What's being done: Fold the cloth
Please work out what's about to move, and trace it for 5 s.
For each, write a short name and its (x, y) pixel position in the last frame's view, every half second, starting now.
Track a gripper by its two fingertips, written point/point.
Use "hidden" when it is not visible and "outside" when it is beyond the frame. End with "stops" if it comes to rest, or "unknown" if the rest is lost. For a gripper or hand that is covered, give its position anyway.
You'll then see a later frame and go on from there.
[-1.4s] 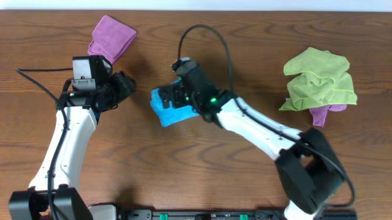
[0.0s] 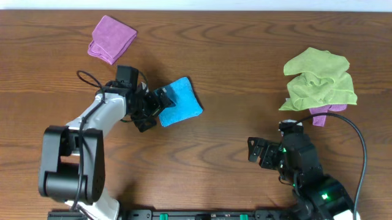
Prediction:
blue cloth: (177, 102) (160, 68) (143, 34) (124, 17) (105, 7) (100, 14) (105, 32) stops
robot's left gripper: (156, 122)/(174, 105) (176, 105)/(177, 105) (149, 31)/(149, 30) (115, 8)/(115, 7) (96, 5)/(97, 5) (103, 20)/(104, 20) (109, 47)/(112, 45) (94, 44)/(115, 30) (85, 42)/(109, 27) (74, 61)/(102, 44) (50, 88)/(88, 73)

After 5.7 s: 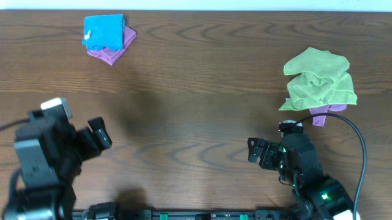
robot's left gripper: (64, 130)/(100, 118) (82, 144)/(114, 136) (90, 149)/(122, 146) (94, 151)/(126, 152) (97, 154)/(128, 156) stops
robot's right gripper: (249, 140)/(277, 145) (249, 140)/(277, 145) (249, 140)/(277, 145) (249, 140)/(277, 145) (249, 140)/(277, 145) (249, 140)/(277, 145) (250, 143)/(279, 149) (268, 143)/(298, 150) (279, 147)/(309, 154) (278, 151)/(310, 153) (278, 152)/(310, 153)

